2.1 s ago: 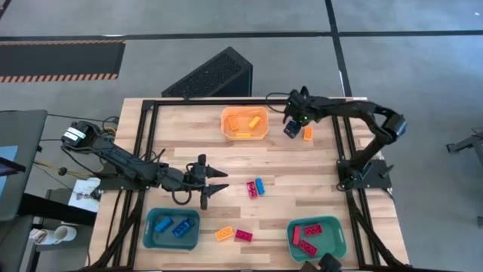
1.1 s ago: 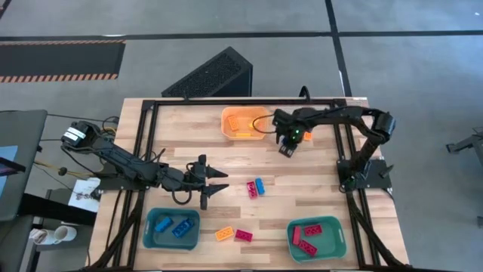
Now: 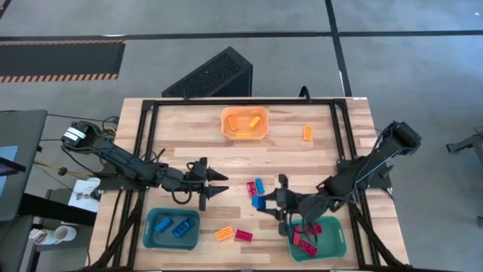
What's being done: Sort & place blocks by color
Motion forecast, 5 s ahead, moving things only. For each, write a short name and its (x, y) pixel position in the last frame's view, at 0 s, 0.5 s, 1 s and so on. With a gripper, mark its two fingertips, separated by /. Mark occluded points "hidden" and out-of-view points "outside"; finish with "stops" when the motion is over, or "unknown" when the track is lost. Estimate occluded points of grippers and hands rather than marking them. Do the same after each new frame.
blue brick: (258, 202) (259, 212) (259, 212) (250, 208) (245, 205) stops
robot's left gripper: (228, 179)/(229, 187) (227, 185)/(227, 193) (227, 184)/(227, 192) (226, 193)/(225, 202) (223, 198)/(220, 210) (224, 191)/(220, 210) (227, 193)/(223, 211) (237, 191)/(235, 209) (240, 189)/(239, 206) (248, 194)/(247, 211) (251, 201)/(250, 207)
robot's right gripper: (258, 209)/(258, 201) (258, 219)/(258, 210) (258, 219)/(258, 210) (248, 214)/(249, 205) (243, 213)/(243, 205) stops

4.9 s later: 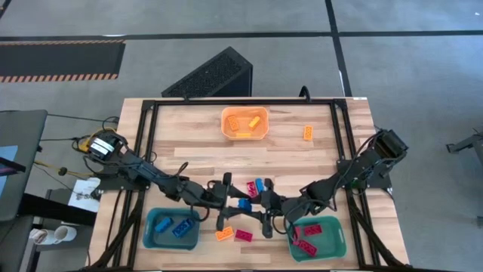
blue brick: (244, 205) (236, 199) (195, 220) (191, 231) (189, 237) stops
robot's left gripper: (251, 199)/(250, 209) (243, 198)/(243, 204) (201, 218)/(201, 224) (196, 210)/(197, 227) (214, 195)/(216, 212) (229, 210)/(225, 225) stops
robot's right gripper: (242, 212)/(244, 202) (247, 216)/(248, 205) (250, 224)/(251, 214) (250, 224)/(251, 214) (248, 218)/(249, 208) (247, 205)/(249, 196) (242, 242)/(241, 231) (242, 244)/(242, 234) (239, 240)/(241, 228) (242, 244)/(244, 226) (245, 235)/(247, 223)

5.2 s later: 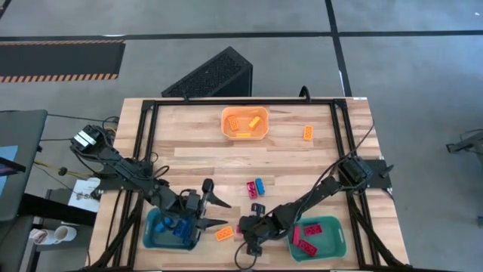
red brick: (244, 230) (277, 234) (297, 241) (305, 249) stops
yellow brick: (224, 233) (224, 233) (224, 233) (224, 233) (224, 233) (224, 233) (224, 233) (232, 213) (238, 163) (242, 121) (243, 124)
robot's left gripper: (231, 207)/(228, 221) (230, 209)/(227, 223) (230, 208)/(227, 222) (231, 210)/(229, 223) (227, 228)/(226, 239) (225, 225)/(226, 241) (223, 223)/(225, 237) (230, 211)/(230, 217) (253, 143)/(254, 148) (241, 116)/(249, 127) (234, 116)/(240, 133)
robot's right gripper: (246, 233)/(247, 227) (269, 233)/(271, 224) (307, 243)/(311, 232) (303, 239)/(308, 224) (290, 226)/(296, 212) (289, 225)/(295, 211) (287, 223)/(294, 209) (283, 220)/(290, 206) (284, 218)/(291, 202) (282, 207)/(290, 193) (276, 177)/(286, 165)

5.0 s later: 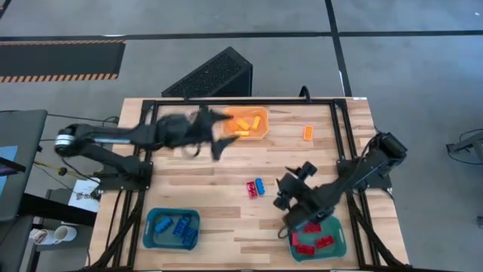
red brick: (252, 190) (252, 190) (252, 190) (252, 190) (252, 190) (252, 190) (250, 191) (245, 193) (239, 198) (272, 219) (293, 226)
robot's left gripper: (234, 116)/(240, 133) (211, 172)/(209, 187) (206, 167)/(207, 182) (207, 166)/(208, 180) (208, 167)/(209, 182) stops
robot's right gripper: (276, 177)/(286, 165) (263, 171)/(269, 159) (252, 165)/(258, 155) (258, 185)/(265, 175) (257, 191)/(265, 181) (260, 184)/(268, 174) (248, 189)/(256, 179) (247, 197)/(254, 187) (246, 198)/(247, 197) (273, 213)/(273, 209) (317, 233)/(318, 229)

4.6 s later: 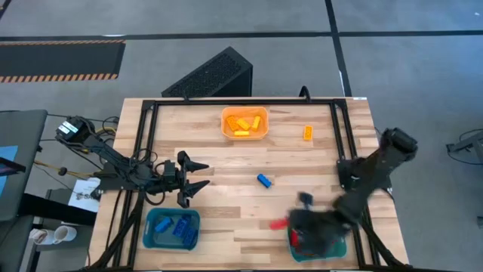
red brick: (280, 224) (297, 227) (310, 229) (311, 227) (311, 227) (311, 227) hidden hidden hidden hidden (311, 227)
narrow blue brick: (264, 181) (264, 181) (264, 181) (264, 181) (264, 181) (264, 181) (263, 180) (240, 190) (194, 212) (181, 221) (168, 229)
robot's left gripper: (209, 167)/(210, 181) (210, 170)/(210, 184) (211, 172)/(211, 186) (239, 182)/(239, 197) (265, 176)/(263, 189) (263, 173)/(261, 184) (261, 177)/(261, 181) (243, 177)/(242, 180) (185, 209)/(185, 214) (171, 219)/(170, 229) (191, 203)/(193, 214)
robot's right gripper: (284, 223)/(285, 219) (318, 234)/(319, 230) (309, 232)/(315, 219) (290, 236)/(292, 219) (293, 261)/(290, 239) (291, 253)/(288, 233) (287, 247)/(286, 228) (281, 240)/(281, 221) (280, 238)/(280, 219) (272, 227)/(273, 209) (270, 182)/(277, 167)

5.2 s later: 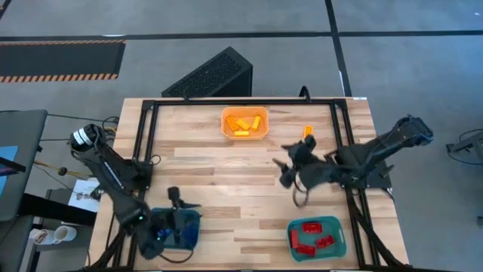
yellow brick: (308, 133) hidden (308, 133) (308, 133) (308, 133) hidden (279, 122) (266, 127) (257, 131) stops
robot's left gripper: (200, 204)/(201, 213) (226, 219)/(225, 222) (228, 227)/(228, 227) (210, 202)/(210, 202) (211, 203)/(211, 203) (213, 202)/(213, 202) (216, 200)/(216, 200) (218, 193)/(218, 193) (218, 193)/(218, 193) (219, 192)/(219, 192) (221, 179)/(221, 179)
robot's right gripper: (273, 161)/(281, 147) (288, 139)/(300, 130) (294, 132)/(306, 126) (303, 134)/(315, 132) (303, 132)/(315, 132) (301, 137)/(311, 136) (288, 131)/(292, 130) (262, 122)/(266, 120) (248, 126)/(256, 121) (266, 147)/(271, 136) (306, 144)/(311, 134)

